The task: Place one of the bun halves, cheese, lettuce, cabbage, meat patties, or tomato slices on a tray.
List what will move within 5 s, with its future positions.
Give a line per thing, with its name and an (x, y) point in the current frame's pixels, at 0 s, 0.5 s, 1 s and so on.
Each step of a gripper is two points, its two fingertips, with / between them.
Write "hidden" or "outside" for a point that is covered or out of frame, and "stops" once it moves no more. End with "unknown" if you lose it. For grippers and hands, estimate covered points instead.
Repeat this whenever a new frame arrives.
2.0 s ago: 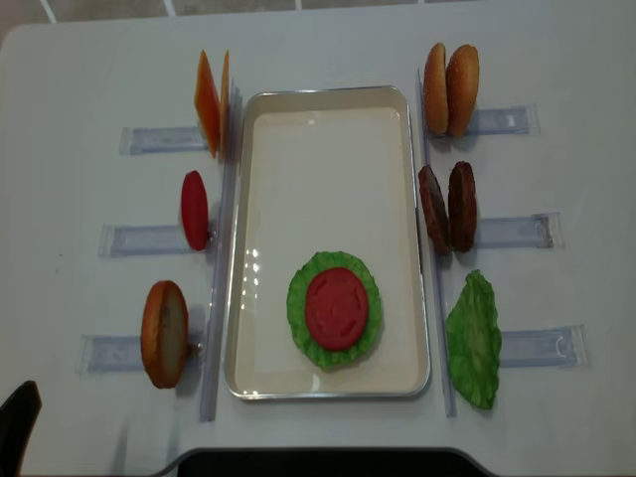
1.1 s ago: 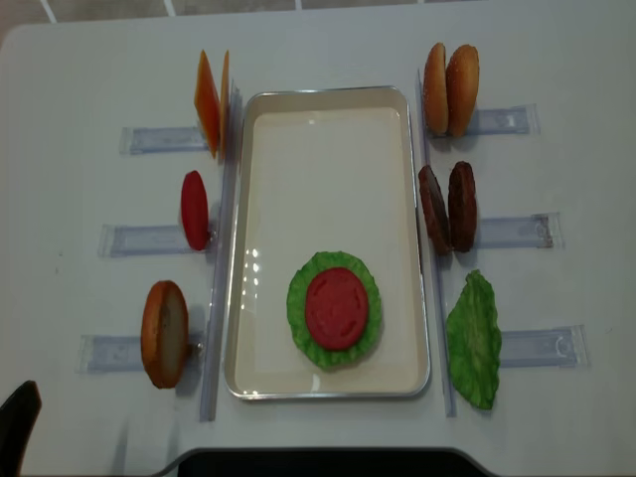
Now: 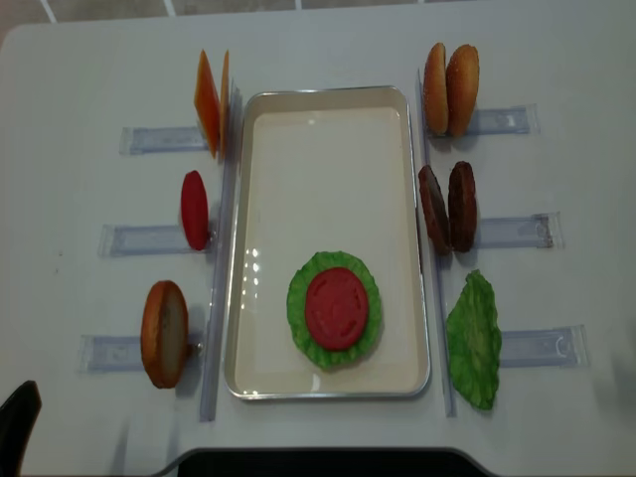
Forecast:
right black gripper: outside outside outside outside outside (544, 114)/(603, 115) (487, 156)/(543, 157) (445, 185)/(497, 185) (428, 190)/(480, 190) (412, 194)/(462, 194) (406, 201)/(455, 201)

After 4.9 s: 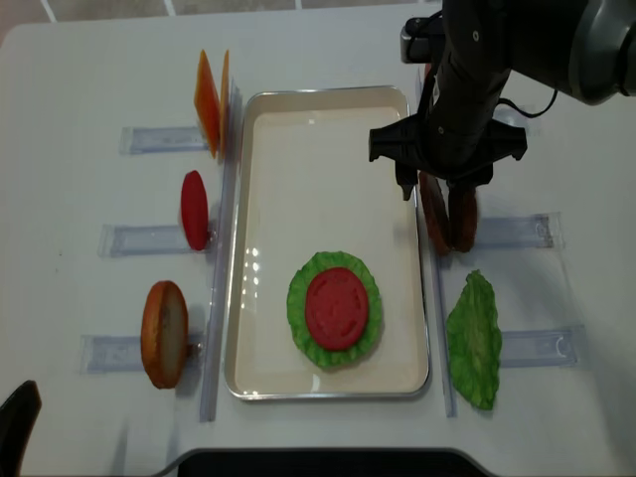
brown meat patty: (434, 210) (434, 210) (434, 210) (438, 205) (441, 200) (444, 195) (443, 164) (415, 171) (349, 248) (328, 264) (314, 278)
right black gripper: (405, 200)/(455, 200) (407, 204)/(454, 204) (413, 203)/(448, 203) (421, 197)/(450, 197) (428, 192)/(452, 192) (436, 186)/(454, 186) (435, 155)/(455, 154) (406, 160)/(418, 164) (340, 234)/(350, 242) (321, 249)/(329, 259) (307, 263)/(315, 274)

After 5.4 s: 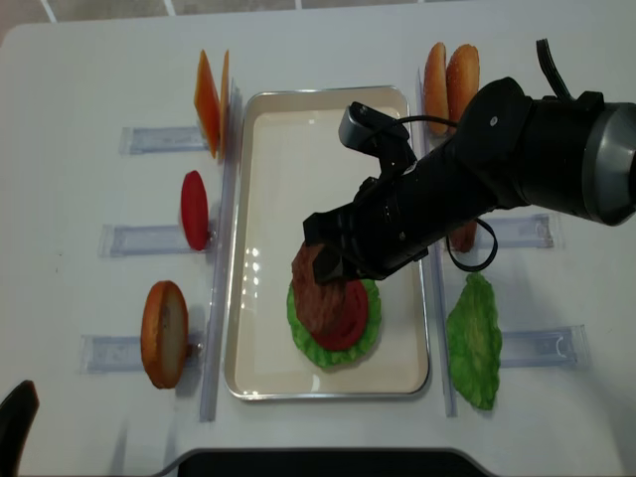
brown meat patty: (318, 286) (325, 282) (322, 288) (323, 291) (325, 293) (329, 295) (333, 299) stops
right black gripper: (311, 271)/(319, 282) (318, 267)/(326, 278) (314, 273)/(322, 284) (315, 277)/(322, 288) (315, 278)/(324, 288) (317, 283)/(335, 288) (326, 288)/(358, 288) (343, 263)/(381, 262) (365, 217)/(407, 211) (434, 184)/(480, 180) (512, 154)/(562, 154)

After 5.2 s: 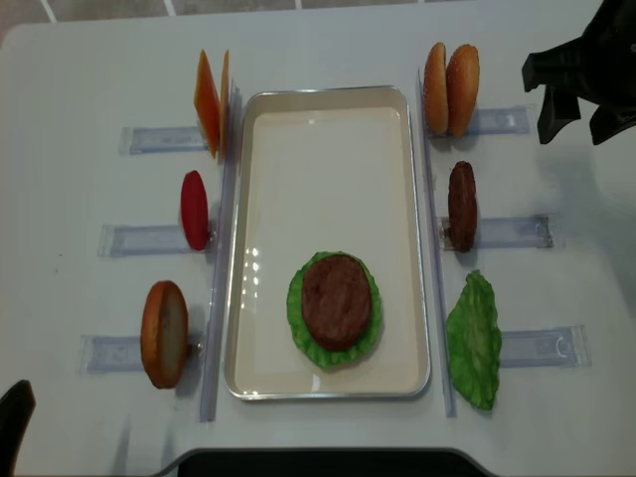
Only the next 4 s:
right black gripper: (543, 142)/(595, 143) (560, 140)/(613, 140) outside outside outside outside outside outside outside

